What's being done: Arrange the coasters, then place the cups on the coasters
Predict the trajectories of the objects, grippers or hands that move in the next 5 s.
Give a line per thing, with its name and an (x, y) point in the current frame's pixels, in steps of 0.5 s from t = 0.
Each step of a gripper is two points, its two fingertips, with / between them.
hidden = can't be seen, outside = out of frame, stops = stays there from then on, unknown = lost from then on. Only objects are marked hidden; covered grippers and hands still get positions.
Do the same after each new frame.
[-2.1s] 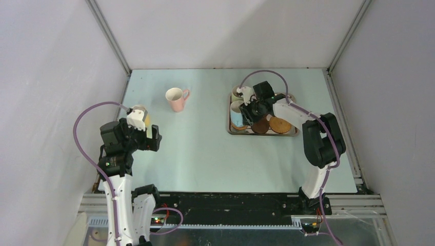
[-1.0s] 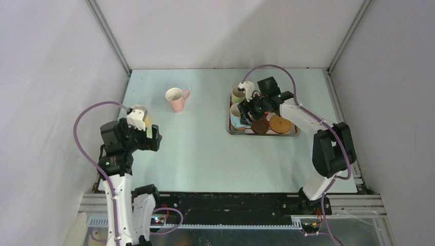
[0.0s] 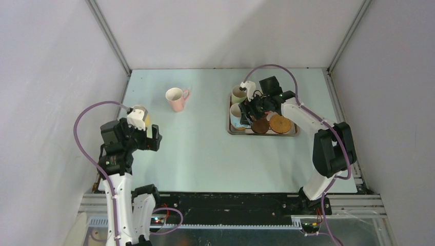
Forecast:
pale pink mug: (177, 99) (177, 99) (177, 99) (177, 99) (177, 99) (177, 99) (177, 99) (177, 99) (178, 100) (185, 107) (196, 117)
left gripper: (157, 150)/(160, 138) (158, 147)/(161, 135) (163, 120)/(165, 109) (168, 95)/(169, 86) (174, 96)/(174, 87) (176, 96)/(177, 88) (176, 96)/(177, 88) (176, 97)/(177, 89) (175, 100)/(177, 93) (177, 108)/(181, 103) (185, 118)/(189, 115)
right gripper: (251, 124)/(242, 123) (252, 124)/(243, 122) (257, 119)/(248, 117) (261, 116)/(252, 114) (250, 127)/(241, 122) (244, 131)/(235, 125) (244, 129)/(234, 124) (246, 124)/(236, 117) (248, 120)/(237, 113) (244, 125)/(234, 118) (238, 135)/(226, 128)

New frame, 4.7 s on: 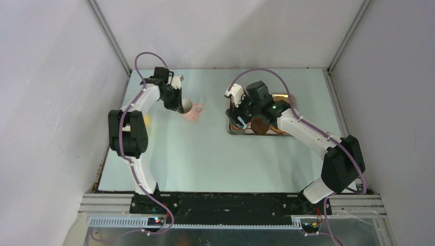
pale pink mug: (190, 111) (201, 123) (207, 133) (209, 139) (217, 133) (239, 120) (261, 106) (269, 105) (264, 109) (262, 112) (260, 115)
left gripper: (179, 113)/(183, 109) (191, 123)/(195, 120) (197, 131)/(202, 128) (199, 136)/(203, 133) (194, 139)/(200, 136) (182, 147)/(192, 141) (170, 155)/(184, 146) stops
right gripper: (241, 129)/(231, 122) (234, 141)/(221, 134) (230, 148)/(215, 142) (225, 150)/(213, 145) (228, 142)/(223, 138) (250, 131)/(245, 128) (272, 120)/(268, 117) (279, 120)/(274, 117) (272, 123)/(269, 120) (271, 126)/(267, 122) (271, 128)/(267, 124)

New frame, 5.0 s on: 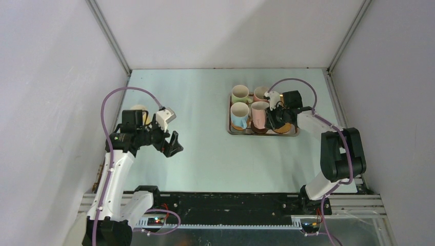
right gripper: (271, 128)/(267, 124) (270, 129)/(265, 124) (271, 128)/(266, 123) (273, 127)/(267, 122) (274, 126)/(268, 122) (275, 125)/(269, 121) (275, 125)/(268, 120) (275, 125)/(266, 119) (281, 121)/(273, 116) (285, 119)/(278, 113) (275, 125)/(266, 120)

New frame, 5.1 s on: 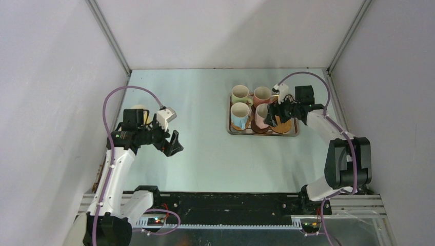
left gripper: (168, 156)/(183, 149) (168, 156)/(183, 149) (168, 156)/(183, 148) (168, 156)/(183, 148) (168, 156)/(182, 148) (168, 156)/(182, 148) (163, 152)/(174, 143) (146, 140)/(151, 133) (142, 136)/(145, 131) (142, 133)/(144, 129) (145, 136)/(151, 134)
right gripper: (273, 126)/(264, 122) (274, 122)/(264, 117) (276, 116)/(264, 112) (279, 116)/(267, 113) (282, 119)/(270, 117) (280, 121)/(266, 121) (279, 121)/(267, 118) (265, 137)/(254, 127) (262, 141)/(251, 130) stops

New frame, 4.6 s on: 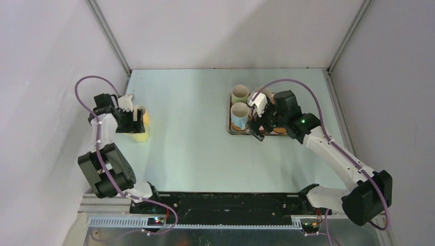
pale yellow mug: (138, 130) (145, 131) (151, 131) (151, 131) (151, 131) (155, 132) (160, 131) (162, 132) (161, 132) (161, 133) (158, 135)
left gripper: (141, 133)/(144, 128) (146, 137)/(153, 135) (151, 142)/(162, 142) (148, 140)/(158, 138) (144, 136)/(151, 133) (150, 140)/(161, 141) (158, 146)/(171, 149) (154, 144)/(168, 144) (146, 140)/(160, 135) (145, 136)/(158, 130) (145, 134)/(157, 128)
right gripper: (262, 141)/(250, 129) (263, 140)/(250, 129) (263, 140)/(251, 128) (263, 140)/(251, 129) (263, 141)/(251, 129) (253, 139)/(241, 130) (241, 137)/(228, 131) (219, 135)/(207, 132) (194, 133)/(182, 134) (183, 133)/(171, 134) (172, 135)/(166, 136)

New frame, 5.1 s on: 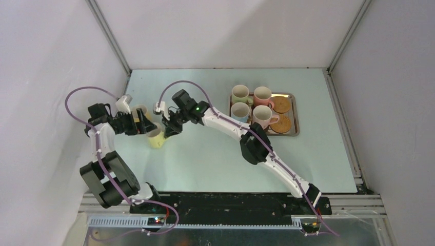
pale yellow mug: (156, 136) (195, 121) (259, 104) (285, 96) (287, 93) (283, 93) (281, 92) stops
left gripper: (145, 133)/(157, 128) (140, 135)/(153, 127) (142, 142)/(157, 136) (143, 145)/(158, 139) stops
right gripper: (169, 135)/(165, 137) (210, 126)/(206, 124) (273, 116)/(268, 113) (294, 109)/(291, 105) (293, 105)/(290, 101) (288, 105)/(285, 100) (287, 105)/(284, 100) stops

